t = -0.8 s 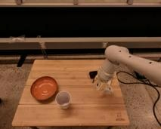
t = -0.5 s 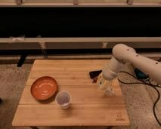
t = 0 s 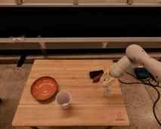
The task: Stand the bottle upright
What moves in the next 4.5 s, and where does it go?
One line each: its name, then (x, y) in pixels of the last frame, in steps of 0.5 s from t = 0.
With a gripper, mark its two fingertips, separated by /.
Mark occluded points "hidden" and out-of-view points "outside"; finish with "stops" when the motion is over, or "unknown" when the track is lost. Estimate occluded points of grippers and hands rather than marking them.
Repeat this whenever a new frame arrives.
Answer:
clear plastic bottle: (107, 88) (107, 88) (106, 88) (104, 88) (102, 89) (100, 92) (99, 93) (98, 95) stops
robot's right gripper: (102, 85)/(100, 82) (102, 83)/(101, 79) (102, 83)/(100, 79) (101, 85)/(99, 81) (99, 86)/(98, 82) (97, 89)/(95, 84) (99, 95)/(93, 82) (100, 97)/(92, 80) (101, 97)/(93, 79) (104, 96)/(95, 79)

